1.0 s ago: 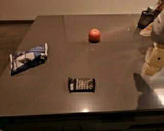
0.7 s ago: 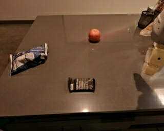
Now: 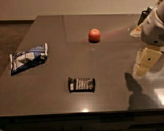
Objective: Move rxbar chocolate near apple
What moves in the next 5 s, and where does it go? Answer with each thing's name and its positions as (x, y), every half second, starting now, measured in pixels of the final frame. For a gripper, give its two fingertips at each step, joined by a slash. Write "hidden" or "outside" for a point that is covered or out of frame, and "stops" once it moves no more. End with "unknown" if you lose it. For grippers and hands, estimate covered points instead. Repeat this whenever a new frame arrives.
black rxbar chocolate bar: (82, 85) (82, 85) (82, 85) (82, 85) (82, 85) (82, 85) (82, 85) (82, 85) (81, 86) (85, 82) (88, 77)
robot gripper: (131, 34)/(136, 77) (115, 45)/(123, 89) (99, 56)/(110, 99) (92, 60)/(101, 101) (88, 62)/(97, 102) (85, 67)/(93, 100) (83, 72)/(89, 99) (83, 76)/(88, 95) (83, 79)/(86, 91) (85, 74)/(89, 85) (88, 68)/(91, 74)

